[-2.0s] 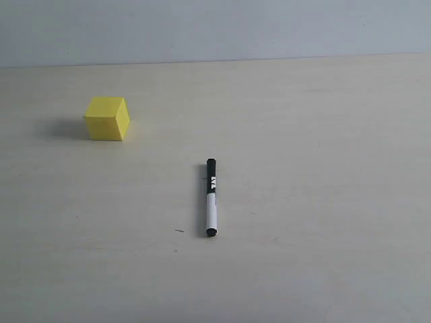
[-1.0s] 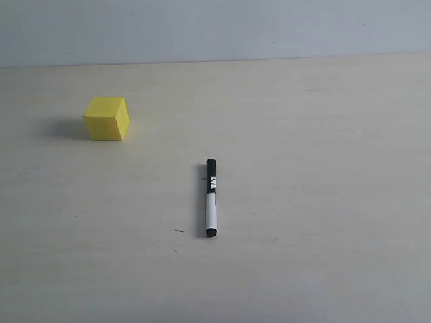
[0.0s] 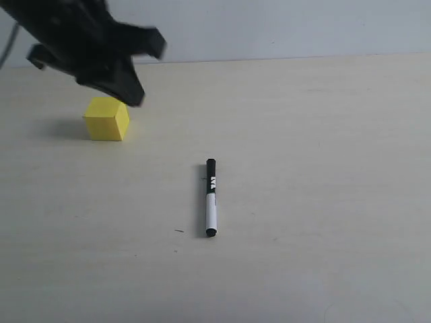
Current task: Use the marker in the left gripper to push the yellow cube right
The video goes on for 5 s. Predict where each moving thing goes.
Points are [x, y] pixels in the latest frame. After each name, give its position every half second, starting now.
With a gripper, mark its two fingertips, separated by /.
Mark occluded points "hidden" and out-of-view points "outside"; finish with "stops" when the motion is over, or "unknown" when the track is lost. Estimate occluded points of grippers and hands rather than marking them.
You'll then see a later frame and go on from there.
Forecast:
black and white marker: [211, 197] [211, 197] [211, 197] [217, 198] [214, 198] [99, 93] [20, 69] [7, 117] [19, 120] [31, 122] [59, 124]
robot's left gripper: [135, 99]/[136, 99] [199, 190]/[200, 190] [197, 206]/[227, 211] [205, 207]/[234, 212] [205, 212]/[221, 215] [183, 162]/[195, 168] outside outside outside/[0, 129] [18, 123]/[18, 133] [73, 123]/[71, 133]

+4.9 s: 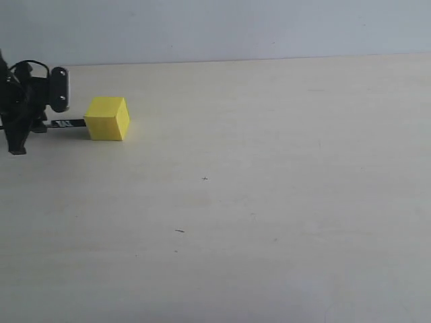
yellow cube: [106, 118] [136, 117] [165, 115] [178, 114] [186, 113] [201, 111] [217, 109] [225, 110] stops
black and white marker: [51, 124] [81, 124] [111, 123] [125, 124] [117, 114] [117, 106] [137, 106] [165, 112] [164, 105] [168, 108] [163, 116]
robot's left gripper: [44, 122]/[43, 132] [55, 118]/[54, 128] [90, 119]/[89, 129] [80, 113]/[79, 124] [96, 104]/[96, 114] [137, 100]/[138, 110] [124, 100]/[125, 110] [153, 111]/[153, 122] [166, 96]/[167, 106] [143, 106]/[144, 116] [164, 111]/[165, 121]

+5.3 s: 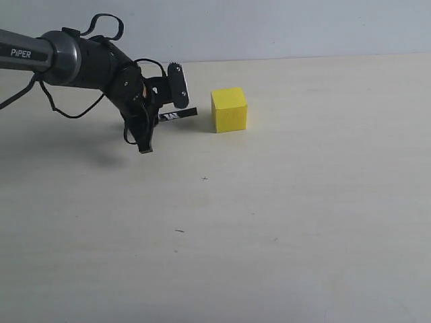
yellow cube: [229, 110] [229, 110] [242, 109] [265, 108] [273, 108] [281, 107] [286, 106] [288, 105] [292, 105] stops
black and white marker: [160, 118] [137, 99] [154, 99] [196, 106] [197, 114] [207, 114] [226, 108] [227, 107] [214, 104] [201, 96] [166, 102]
robot's left gripper: [151, 119]/[152, 128] [119, 91]/[119, 102] [153, 95]/[153, 106] [166, 96]/[167, 107] [214, 113]/[214, 123] [196, 115]/[196, 125] [201, 106]/[203, 117] [225, 108]/[227, 118] [195, 100]/[199, 110] [191, 96]/[199, 105] [147, 104]/[157, 113]

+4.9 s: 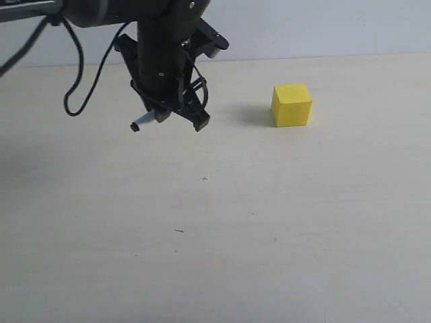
black and white marker: [165, 106] [172, 85] [184, 107] [176, 154] [190, 163] [192, 158] [190, 161] [191, 166] [195, 167] stops
robot's left gripper: [153, 109]/[162, 118] [160, 100]/[173, 106] [172, 120]/[186, 121] [171, 184]/[185, 181] [191, 186]/[205, 183] [186, 177]/[199, 175] [186, 175]/[198, 174] [185, 182]/[197, 181] [172, 183]/[213, 178] [171, 182]/[214, 179] [174, 173]/[216, 172]

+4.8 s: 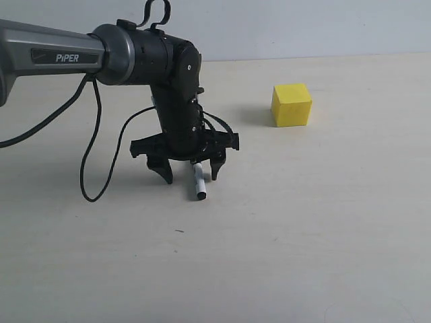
robot's left gripper: [171, 181]/[214, 179] [179, 128]/[225, 126] [99, 77]/[150, 95] [78, 138]/[126, 156] [66, 124]/[90, 135] [25, 101]/[25, 101] [24, 103]/[25, 104] [24, 104]/[25, 104] [24, 104]/[25, 104] outside outside

